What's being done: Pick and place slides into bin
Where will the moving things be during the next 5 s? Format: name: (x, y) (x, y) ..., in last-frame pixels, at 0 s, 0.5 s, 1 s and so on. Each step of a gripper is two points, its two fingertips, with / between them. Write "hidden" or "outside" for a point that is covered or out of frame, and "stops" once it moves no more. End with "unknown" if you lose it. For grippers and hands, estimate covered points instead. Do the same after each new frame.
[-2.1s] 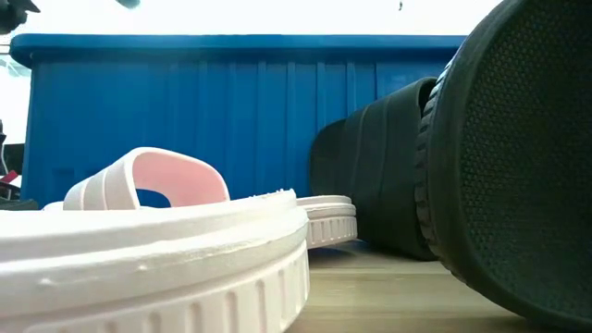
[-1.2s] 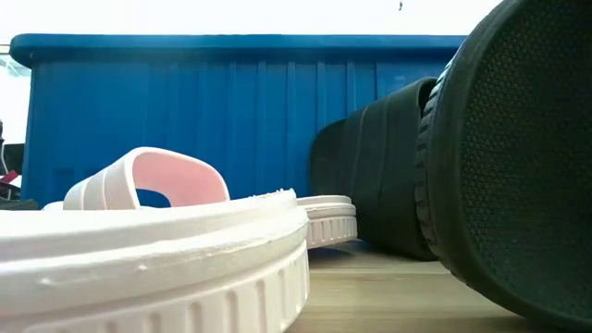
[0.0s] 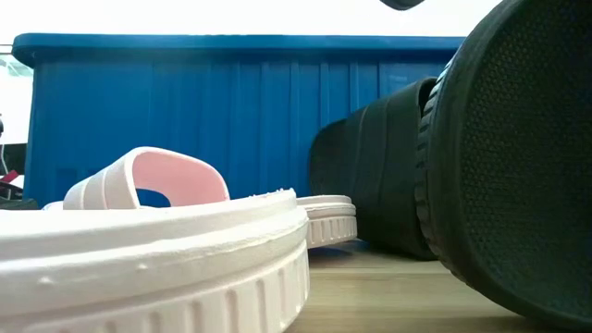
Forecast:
black slide sandal: (400, 1) (401, 2) (393, 3) (384, 4) (374, 5) (375, 6) (376, 6) (376, 6) (358, 8) (303, 16) (249, 24)

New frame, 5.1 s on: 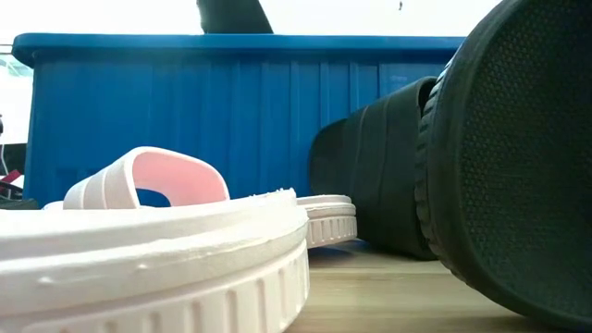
left gripper: outside (227, 44)/(216, 46) (220, 79)/(208, 79) (202, 94)/(191, 94) (188, 105)/(177, 105) (181, 109)/(170, 109) (174, 112)/(163, 112) (166, 115)/(155, 115) (146, 120)/(135, 120) (155, 133)/(142, 133) (167, 143)/(147, 143)

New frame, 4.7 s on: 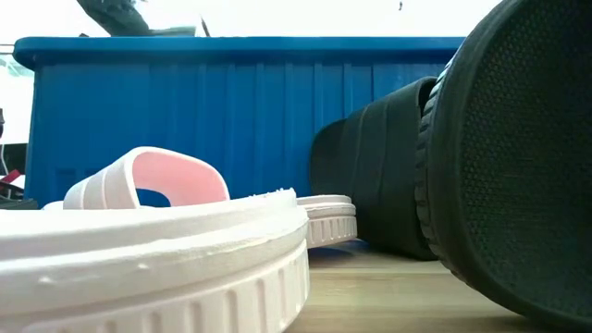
left gripper: (159, 139)/(146, 139) (173, 146)/(148, 146) (185, 148)/(139, 148) (187, 142)/(131, 142) (181, 122)/(120, 126) (188, 98)/(135, 103) (217, 67)/(180, 72) (244, 25)/(213, 23) (262, 15)/(234, 8) (270, 7)/(242, 4) (268, 6)/(240, 3)

